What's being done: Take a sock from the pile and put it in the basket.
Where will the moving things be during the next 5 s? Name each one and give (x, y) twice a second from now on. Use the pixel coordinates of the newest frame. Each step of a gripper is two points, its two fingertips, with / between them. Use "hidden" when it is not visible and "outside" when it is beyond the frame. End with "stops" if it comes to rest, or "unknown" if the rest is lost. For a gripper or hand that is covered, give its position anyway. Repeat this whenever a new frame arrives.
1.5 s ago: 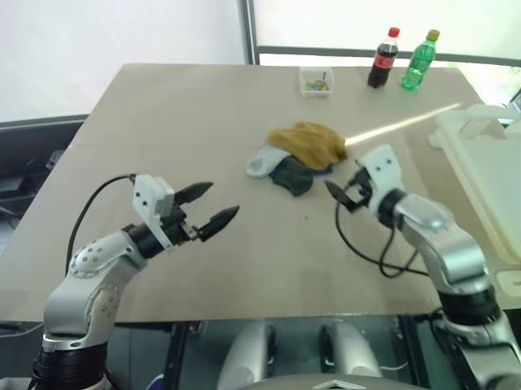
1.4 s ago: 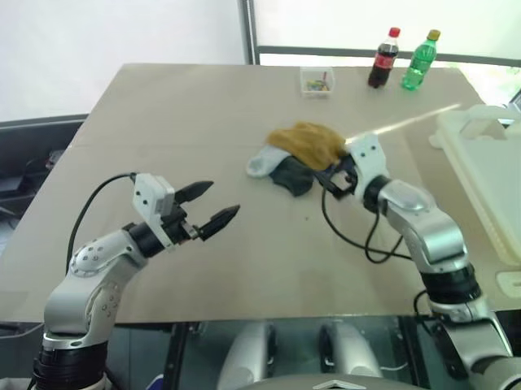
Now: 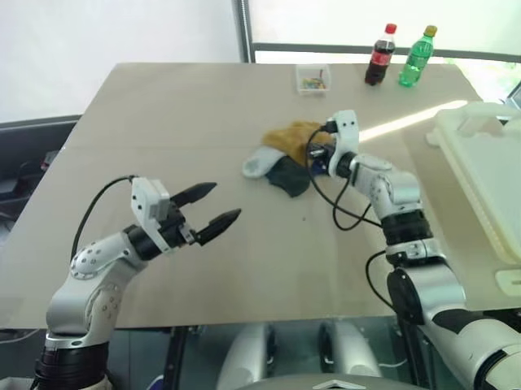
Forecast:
mustard yellow sock: (299, 147) (299, 158) (304, 193) (314, 258) (317, 260) (318, 255) (318, 254) (317, 254) stops
left gripper: (217, 184)/(242, 210) (219, 183)/(242, 208) (227, 183)/(247, 209) (232, 194)/(250, 221) (255, 199)/(272, 229) (272, 209)/(287, 239) (280, 225)/(291, 247) (278, 238)/(284, 248) (274, 243)/(280, 248) (268, 236)/(279, 254) (258, 217)/(275, 243)
right gripper: (313, 148)/(309, 154) (308, 162)/(306, 166) (318, 203)/(315, 206) (343, 258)/(339, 265) (352, 254)/(346, 273) (360, 246)/(352, 268) (361, 244)/(351, 258) (355, 250)/(348, 256) (358, 251)/(351, 258) (361, 228)/(347, 250) (356, 190)/(338, 217)

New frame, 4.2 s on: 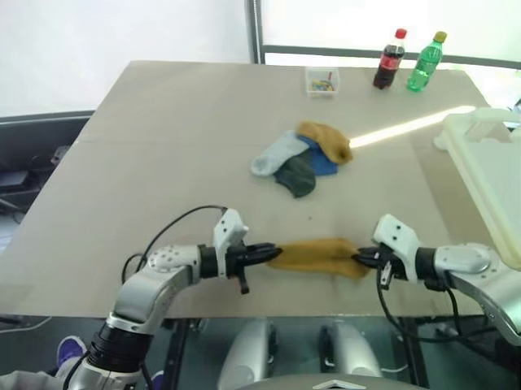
mustard yellow sock: (322, 141) (322, 141) (322, 141) (321, 141) (318, 139) (305, 157) (286, 182) (287, 214) (291, 214) (294, 214) (301, 218)
left gripper: (277, 245)/(282, 250) (263, 230)/(277, 257) (254, 208)/(274, 234) (247, 192)/(271, 216) (244, 196)/(270, 219) (244, 193)/(269, 216) (243, 193)/(268, 214) (235, 204)/(257, 225) (240, 199)/(262, 220) (252, 201)/(270, 216) (265, 211)/(275, 216)
right gripper: (357, 249)/(351, 257) (364, 214)/(345, 245) (351, 175)/(333, 198) (338, 144)/(322, 161) (328, 149)/(323, 154) (311, 168)/(306, 173) (291, 202)/(287, 206) (310, 226)/(305, 232) (315, 208)/(311, 226) (322, 203)/(314, 217) (329, 210)/(322, 216)

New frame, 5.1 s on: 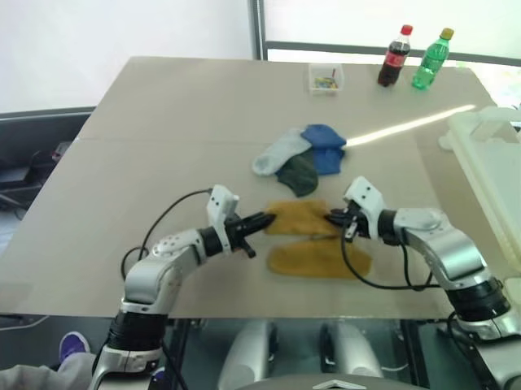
mustard yellow sock: (303, 219) (310, 235) (318, 252) (321, 250) (324, 248) (321, 241) (317, 234) (315, 230) (314, 226) (314, 231) (315, 237)
left gripper: (267, 213)/(276, 216) (273, 229)/(282, 233) (279, 246)/(288, 251) (268, 243)/(280, 258) (278, 234)/(289, 253) (282, 223)/(292, 242) (280, 209)/(286, 229) (280, 207)/(285, 229) (278, 217)/(281, 241) (278, 231)/(282, 244) (277, 237)/(281, 242)
right gripper: (330, 211)/(324, 216) (342, 228)/(335, 233) (354, 245)/(347, 251) (357, 243)/(350, 249) (358, 240)/(351, 246) (352, 231)/(345, 238) (345, 223)/(339, 232) (342, 218)/(336, 227) (339, 213)/(334, 221) (341, 213)/(336, 221) (346, 218)/(340, 226)

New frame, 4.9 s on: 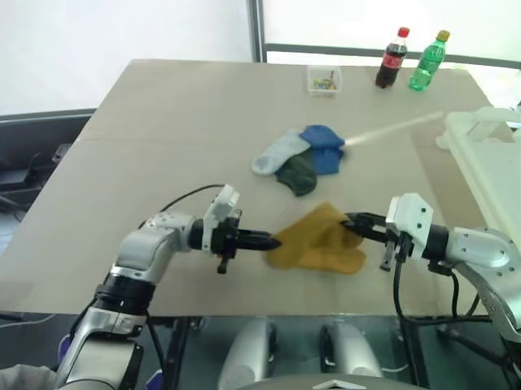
mustard yellow sock: (316, 253) (316, 253) (317, 254) (322, 257) (328, 257) (331, 256) (333, 255) (323, 254) stops
mustard yellow sock: (315, 235) (314, 244) (317, 251) (323, 256) (328, 256) (331, 255) (333, 253) (323, 253) stops
left gripper: (278, 239)/(282, 244) (274, 231)/(278, 236) (282, 227)/(286, 239) (288, 214)/(294, 234) (304, 221)/(310, 240) (315, 235)/(319, 247) (315, 242)/(317, 246) (294, 239)/(295, 242) (279, 217)/(290, 229) (268, 251)/(280, 264) (289, 255)/(301, 271)
right gripper: (345, 214)/(339, 223) (349, 233)/(341, 240) (352, 242)/(344, 249) (358, 249)/(350, 256) (362, 249)/(355, 256) (364, 243)/(359, 248) (368, 234)/(365, 238) (348, 249)/(344, 253) (345, 251)/(341, 256) stops

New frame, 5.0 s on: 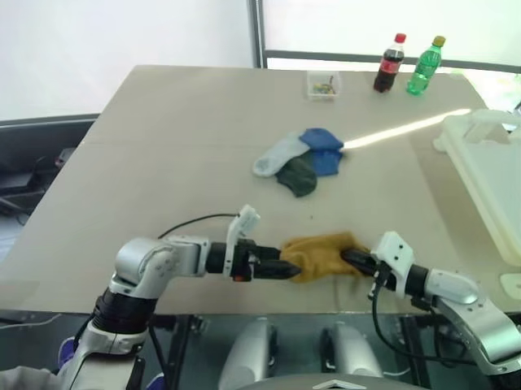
mustard yellow sock: (326, 256) (332, 256) (340, 257) (353, 259) (370, 263) (363, 251) (332, 252) (319, 260) (325, 261) (334, 261) (340, 262)
mustard yellow sock: (326, 255) (332, 255) (340, 255) (353, 258) (369, 261) (362, 249) (331, 251) (318, 259) (325, 260) (334, 260) (340, 262)
left gripper: (289, 255)/(301, 271) (309, 262)/(315, 268) (337, 246)/(341, 250) (363, 239)/(366, 241) (385, 236)/(388, 239) (367, 231)/(369, 233) (312, 234)/(315, 236) (292, 243)/(295, 245) (310, 244)/(313, 246) (335, 240)/(337, 243) (362, 250)/(365, 253)
right gripper: (344, 250)/(340, 255) (344, 250)/(340, 255) (347, 251)/(344, 256) (361, 255)/(357, 260) (376, 263)/(372, 269) (361, 258)/(357, 263) (337, 263)/(334, 268) (337, 265)/(334, 270) (339, 260)/(337, 265) (336, 257)/(334, 262) (342, 256)/(339, 260)

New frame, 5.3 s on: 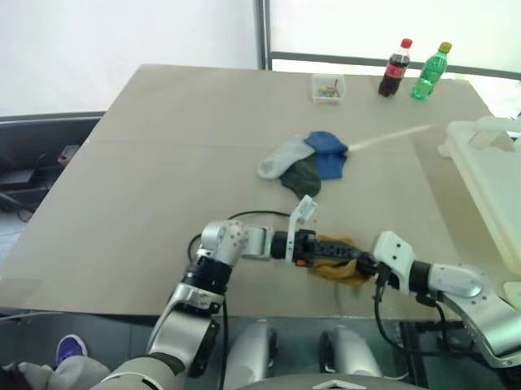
mustard yellow sock: (341, 262) (341, 261) (341, 261) (340, 260) (340, 260) (339, 259) (335, 256) (388, 218) (454, 171) (494, 144) (495, 149)
mustard yellow sock: (341, 261) (341, 260) (341, 260) (340, 259) (340, 259) (339, 258) (335, 255) (388, 217) (454, 170) (494, 143) (495, 149)
left gripper: (360, 251)/(362, 254) (361, 249)/(364, 253) (351, 246)/(356, 253) (304, 235)/(313, 260) (271, 227)/(273, 266) (267, 223)/(269, 262) (278, 228)/(280, 271) (290, 217)/(297, 257) (303, 200)/(314, 238) (311, 188)/(327, 223) (311, 188)/(330, 221)
right gripper: (346, 253)/(343, 258) (348, 251)/(345, 256) (344, 251)/(339, 256) (341, 255)/(336, 262) (354, 240)/(344, 253) (356, 243)/(331, 260) (344, 253)/(335, 259) (395, 216)/(388, 222) (459, 170)/(453, 175) (496, 143)/(492, 148) (493, 147)/(489, 153)

